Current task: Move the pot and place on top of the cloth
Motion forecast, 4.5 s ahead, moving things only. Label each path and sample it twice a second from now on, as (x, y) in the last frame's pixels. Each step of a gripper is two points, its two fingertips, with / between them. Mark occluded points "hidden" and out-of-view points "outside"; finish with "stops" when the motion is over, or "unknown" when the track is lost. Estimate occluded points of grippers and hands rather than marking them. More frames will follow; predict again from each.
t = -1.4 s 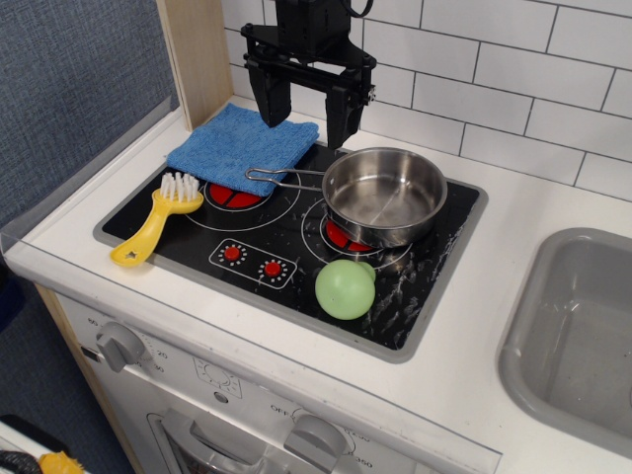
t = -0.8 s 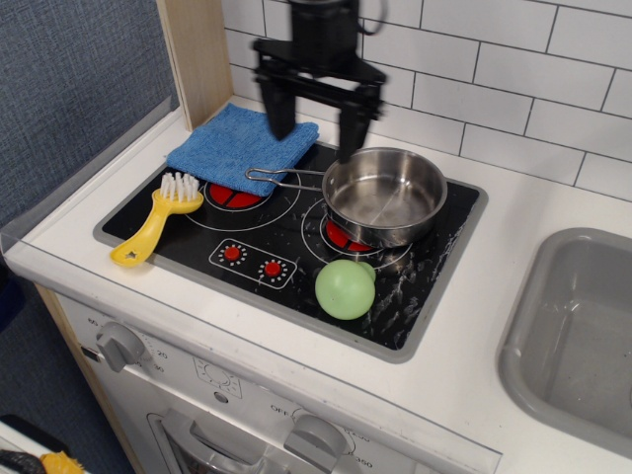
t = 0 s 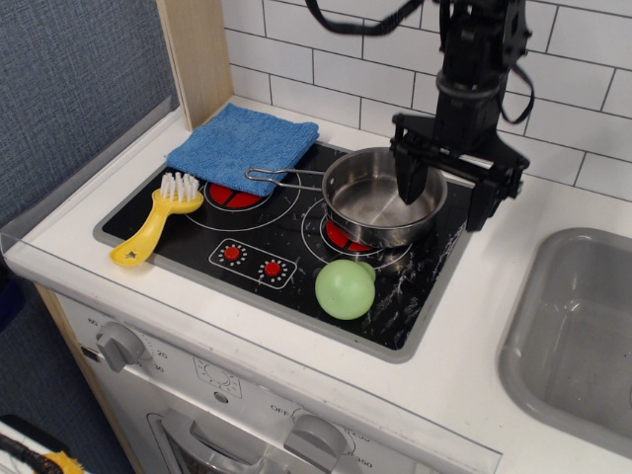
small steel pot: (379, 196) (381, 196) (386, 196) (386, 158) (303, 86) (220, 92) (223, 125) (236, 131) stops
black robot gripper: (409, 202)/(473, 230) (417, 218)/(456, 244) (427, 226)/(443, 243) (428, 178)/(446, 195) (346, 106)/(361, 123) (263, 112)/(278, 126) (262, 144)/(276, 158) (262, 143)/(300, 160) (257, 102)/(312, 122) (251, 81)/(307, 103)

